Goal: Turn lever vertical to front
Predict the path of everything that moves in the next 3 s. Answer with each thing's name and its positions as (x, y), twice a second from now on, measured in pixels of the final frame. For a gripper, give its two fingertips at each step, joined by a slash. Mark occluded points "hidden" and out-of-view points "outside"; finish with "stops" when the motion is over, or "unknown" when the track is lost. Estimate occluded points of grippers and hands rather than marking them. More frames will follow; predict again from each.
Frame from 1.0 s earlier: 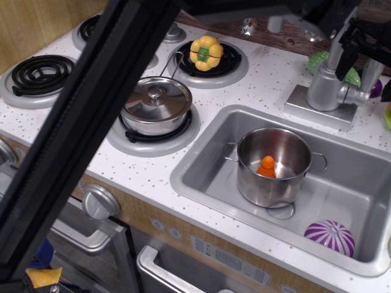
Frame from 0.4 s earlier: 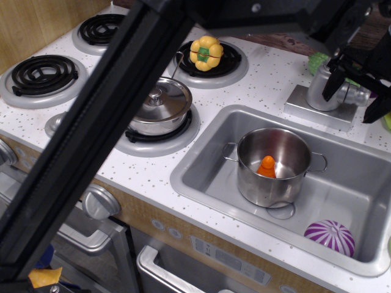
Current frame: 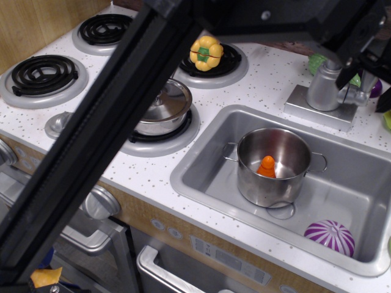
silver faucet lever: (368, 82) (368, 82) (368, 82) (368, 83) (366, 87) (365, 92) (364, 98)
black gripper: (338, 89)/(378, 112) (355, 74)/(390, 97) (351, 71)/(390, 93) (356, 77)/(379, 89) (352, 89)/(376, 100) (351, 99)/(375, 107) (349, 109)/(375, 114)

